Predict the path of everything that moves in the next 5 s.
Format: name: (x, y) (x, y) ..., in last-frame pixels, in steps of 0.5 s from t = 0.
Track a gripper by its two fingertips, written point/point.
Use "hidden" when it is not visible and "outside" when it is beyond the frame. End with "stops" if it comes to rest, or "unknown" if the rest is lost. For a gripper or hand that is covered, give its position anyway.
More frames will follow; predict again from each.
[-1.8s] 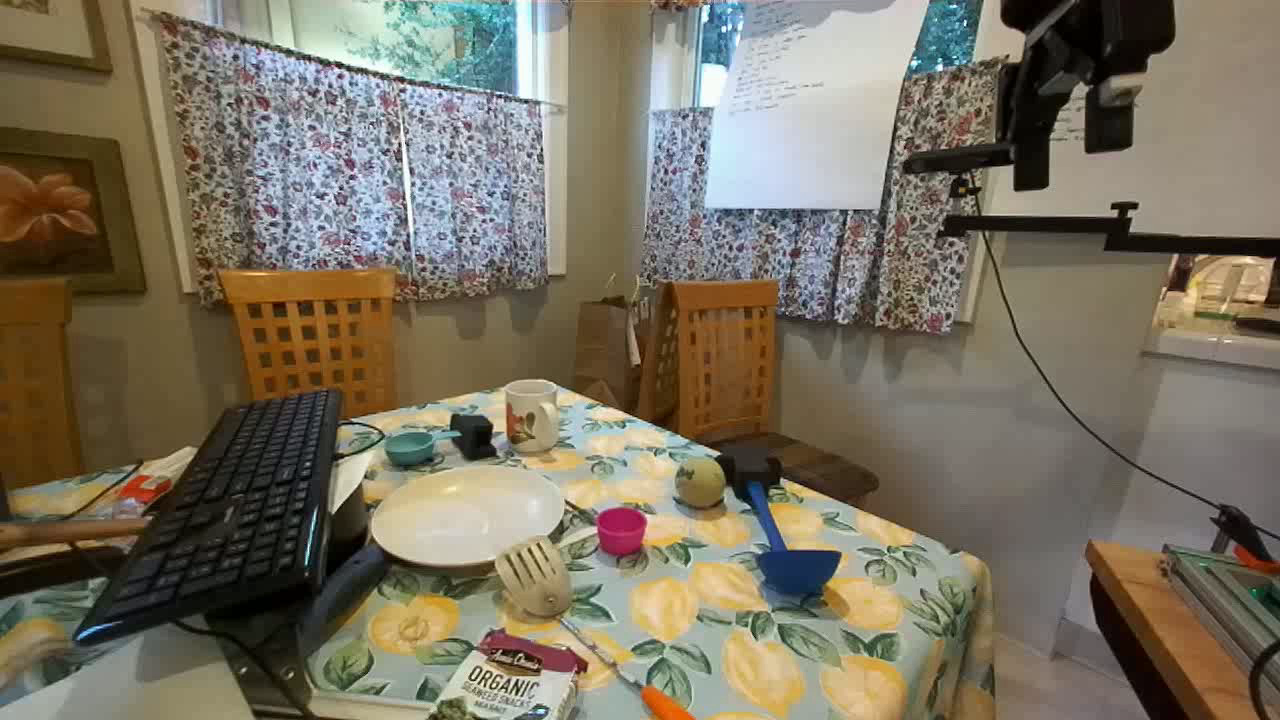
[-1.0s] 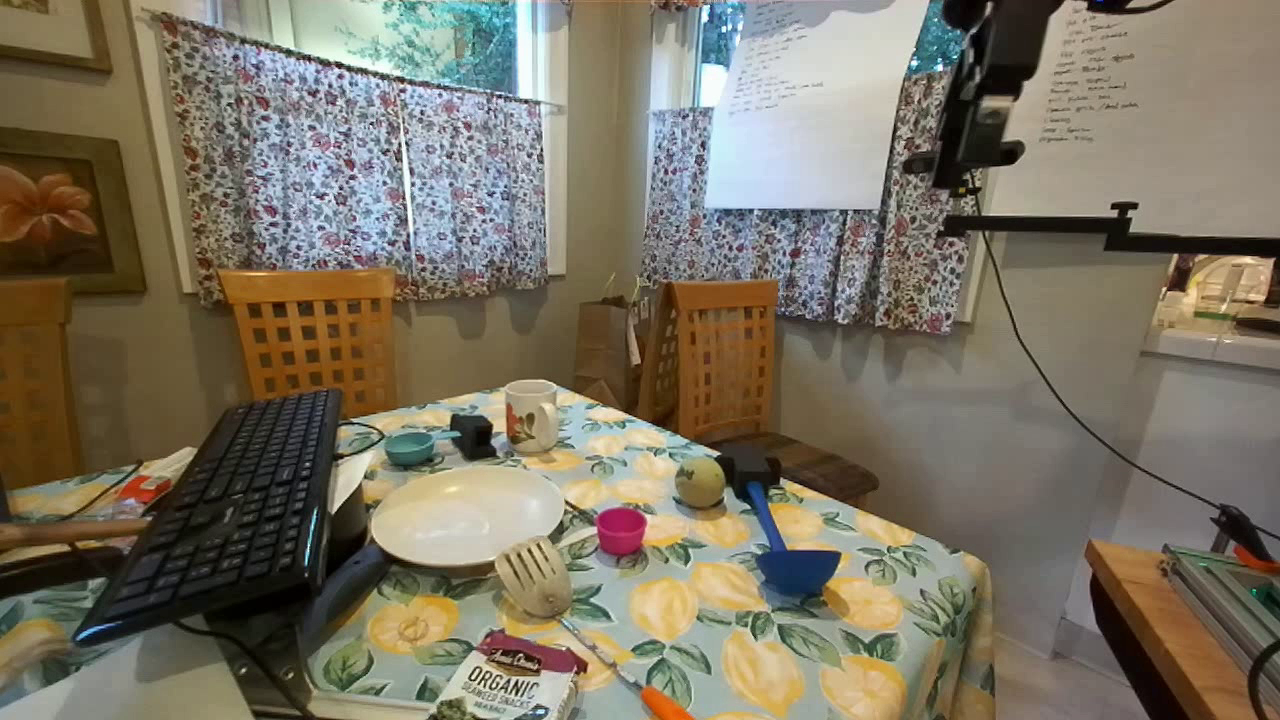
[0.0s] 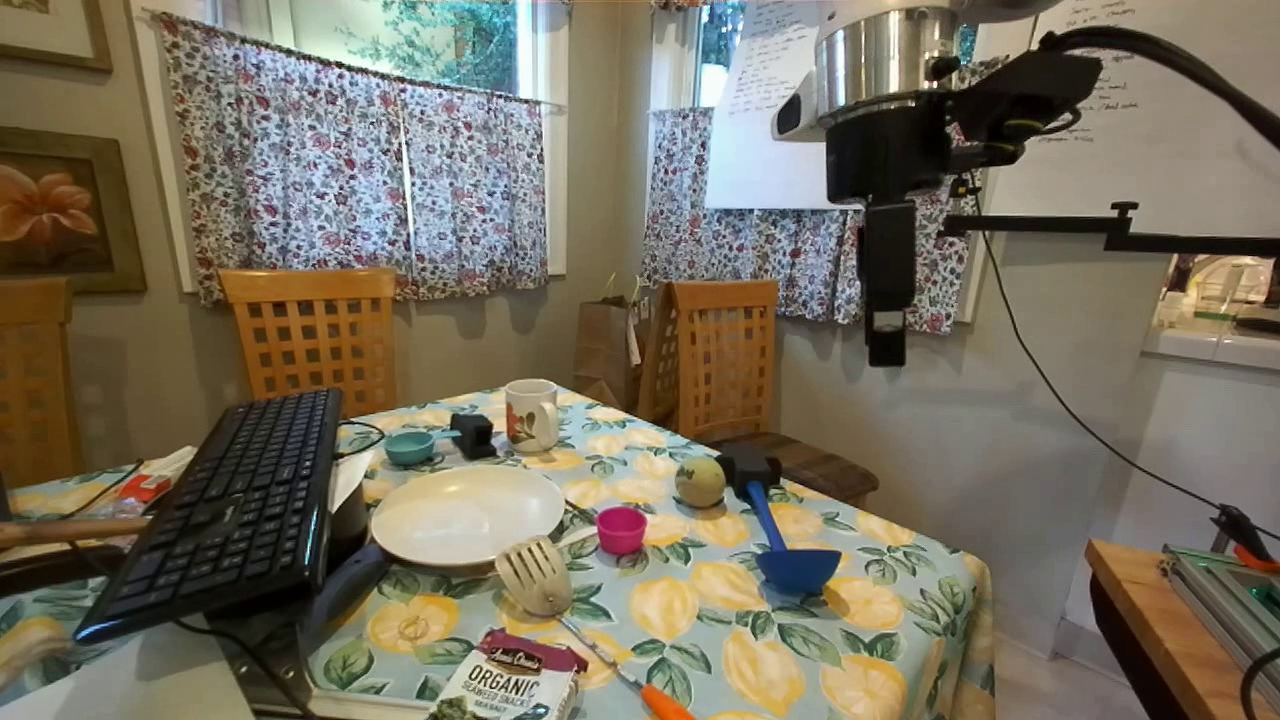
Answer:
gripper: (880, 345)/(884, 365) (808, 475)/(789, 511) (808, 581)/(794, 643) (769, 594)/(738, 656) (757, 658)/outside (733, 670)/outside (694, 677)/outside (701, 709)/outside (697, 699)/outside (704, 711)/outside (705, 718)/outside

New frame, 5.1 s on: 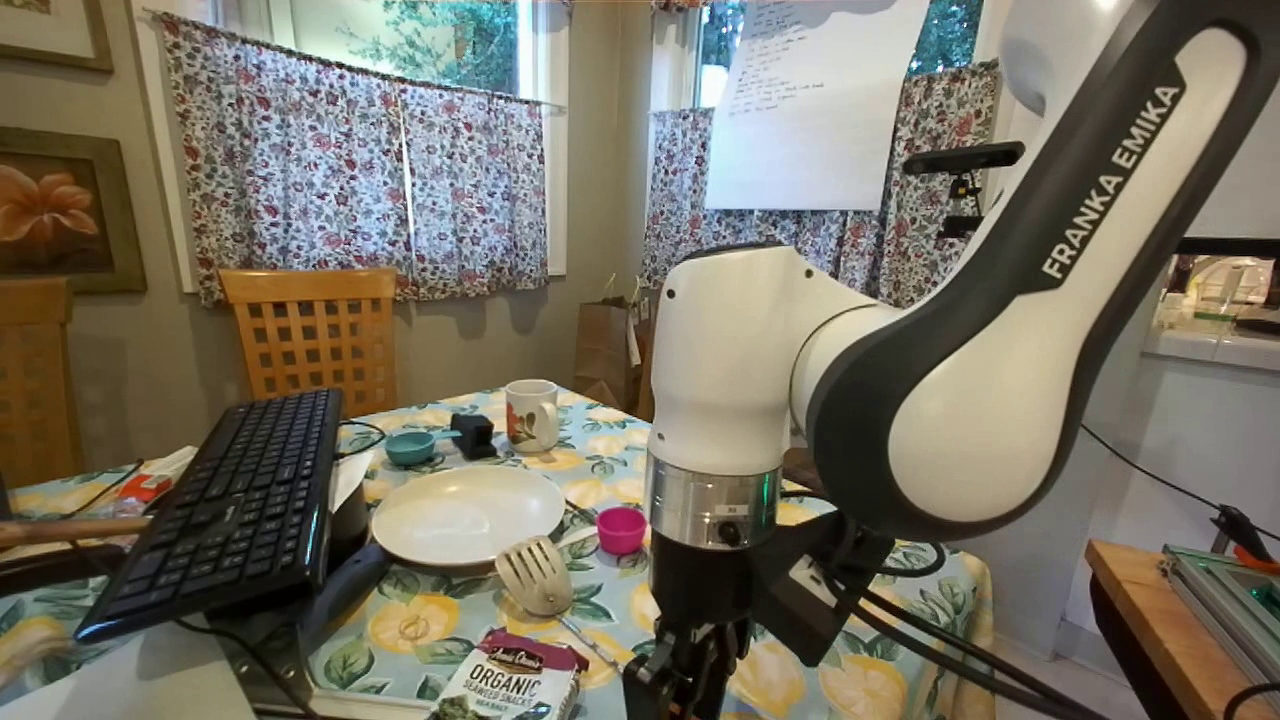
slotted metal spatula with orange handle: (598, 646) (596, 652) (624, 656) (694, 661) (795, 690) (850, 716) hidden hidden hidden hidden hidden
gripper: outside outside outside (835, 695)/(827, 716) outside outside outside outside outside outside outside

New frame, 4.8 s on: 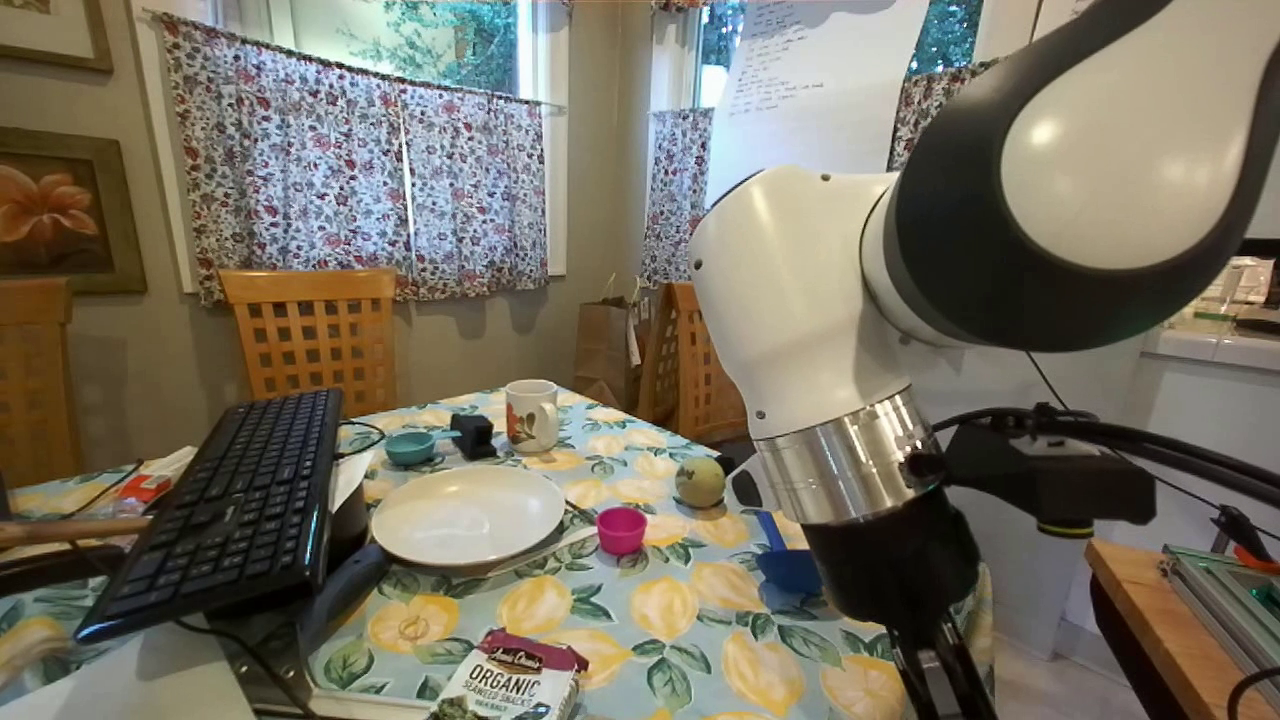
organic seaweed snack packet: (506, 692) (505, 692) (505, 692) (503, 692) (485, 693) (476, 703) (455, 710) (443, 710) (442, 713) (466, 716) (489, 715)

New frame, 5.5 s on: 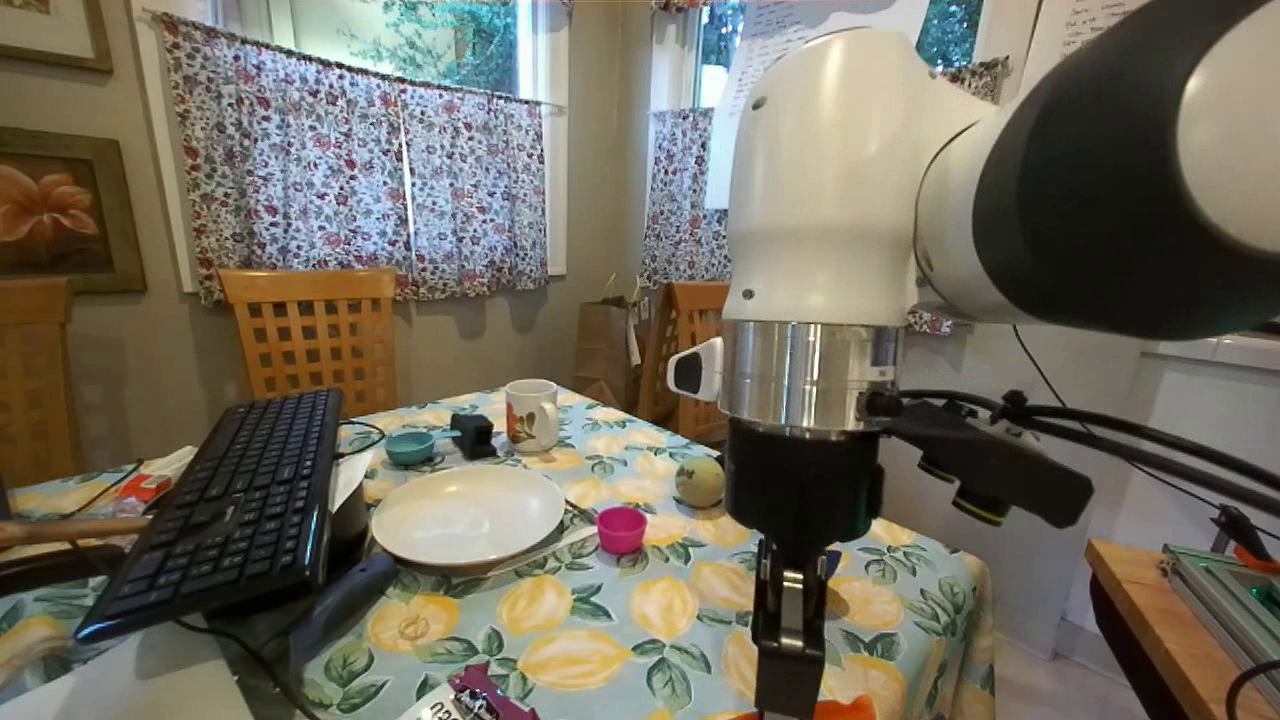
slotted metal spatula with orange handle: (770, 718) hidden hidden hidden (714, 714) (709, 694) (700, 630) (715, 650) (722, 660) stops
gripper: outside outside outside outside (794, 667)/(799, 687) (816, 624)/(824, 641) (817, 563)/(825, 577) (801, 541)/(826, 585) (839, 586)/(897, 665) (857, 615)/(924, 703) (796, 591)/(858, 677)

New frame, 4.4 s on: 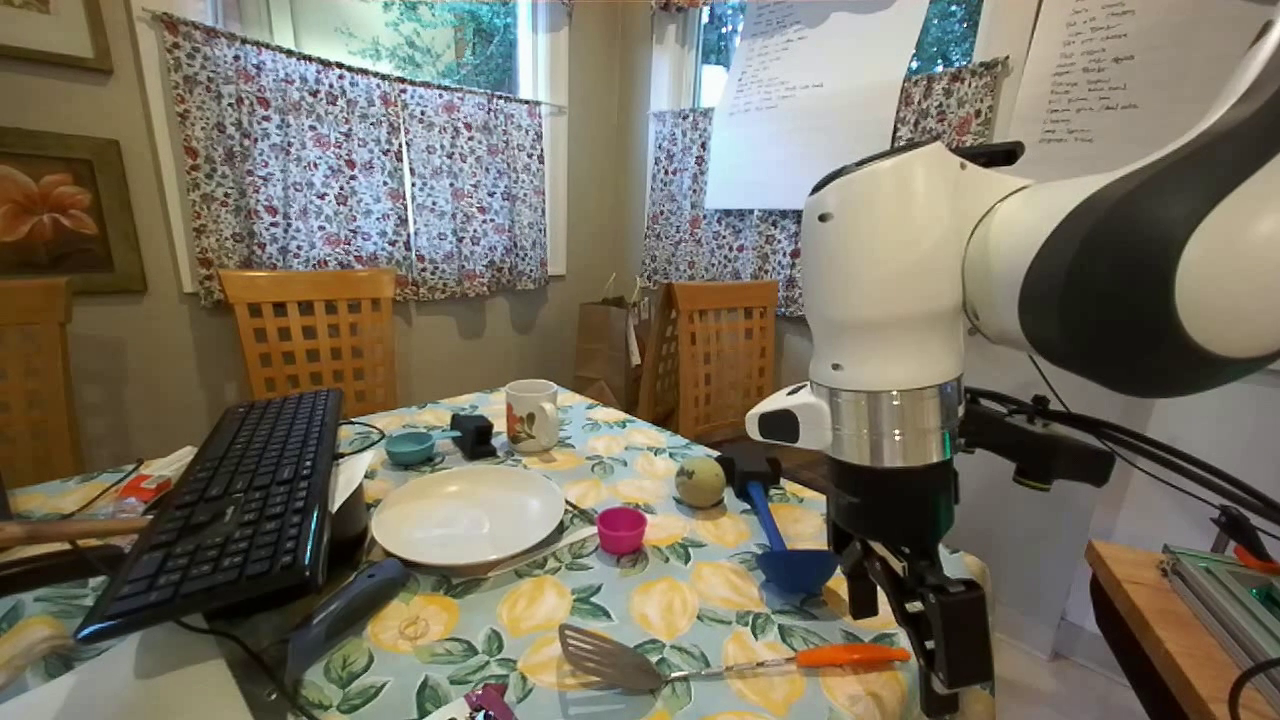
slotted metal spatula with orange handle: (722, 660) (722, 660) (722, 660) (722, 660) (722, 660) (723, 656) (732, 623) (747, 585) (794, 595) (878, 639) (851, 644)
gripper: (867, 618)/(934, 706) (799, 591)/(864, 678) (805, 598)/(852, 680) (811, 618)/(853, 695) (801, 633)/(825, 678) (808, 654)/(816, 669) (822, 637)/(830, 652) (832, 575)/(841, 590) (885, 596)/(897, 612) (966, 597)/(982, 613) (943, 590)/(957, 606)

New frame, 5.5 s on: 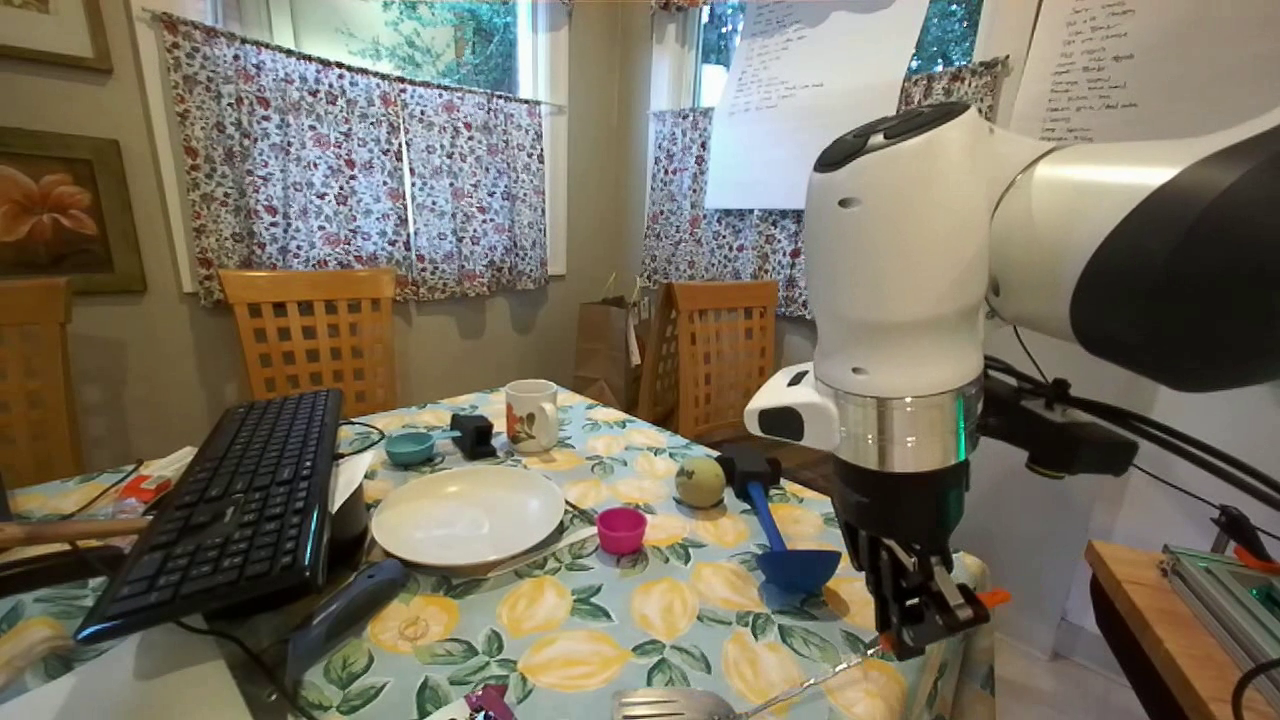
slotted metal spatula with orange handle: (808, 678) (791, 692) (798, 686) (769, 696) (745, 713) (700, 706) (649, 714) (645, 716) (692, 710) (677, 710) (662, 710)
gripper: (893, 630)/(907, 649) (876, 644)/(890, 664) (881, 635)/(896, 655) (855, 643)/(869, 662) (824, 660)/(838, 681) (769, 641)/(783, 661) (700, 668)/(712, 687) (683, 677)/(696, 695) (722, 646)/(740, 665) (724, 640)/(741, 659) (700, 657)/(715, 677)

